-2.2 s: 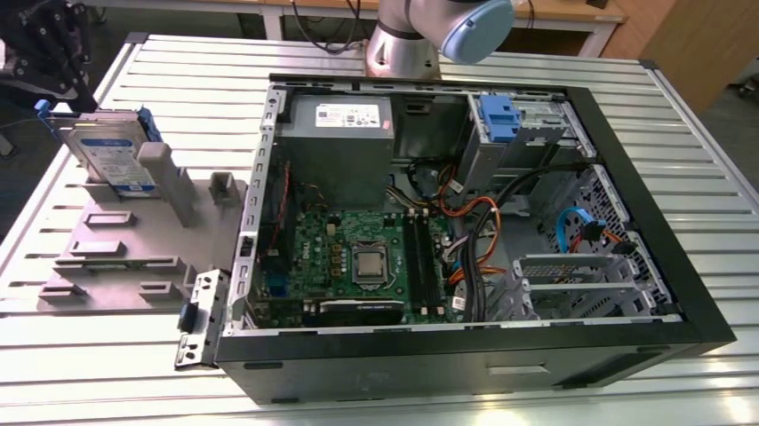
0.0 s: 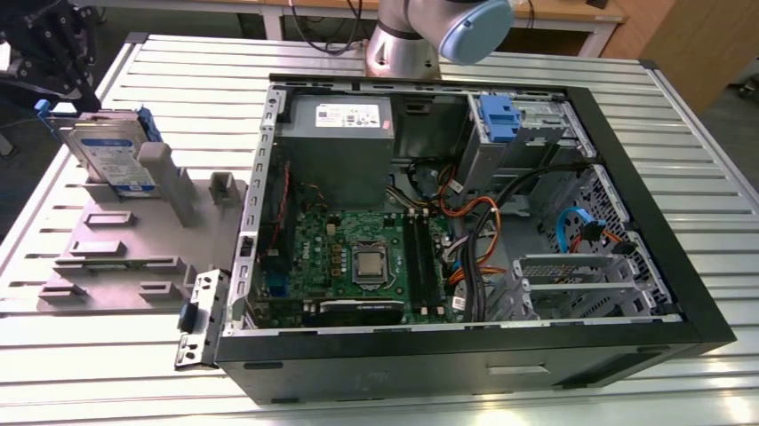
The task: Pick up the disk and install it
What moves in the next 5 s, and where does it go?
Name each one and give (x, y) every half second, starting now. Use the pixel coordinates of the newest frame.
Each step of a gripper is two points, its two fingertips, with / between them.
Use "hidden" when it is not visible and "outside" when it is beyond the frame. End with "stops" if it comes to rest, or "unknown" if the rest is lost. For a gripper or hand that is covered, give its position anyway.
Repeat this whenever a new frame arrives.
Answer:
gripper: (98, 129)/(98, 129) (98, 129)/(98, 130) (99, 130)/(99, 130) (100, 130)/(100, 130) (101, 129)/(100, 130) (104, 124)/(97, 135) (107, 119)/(92, 140) (109, 112)/(87, 144) (110, 114)/(88, 146) (111, 119)/(90, 150) (114, 124)/(94, 156)

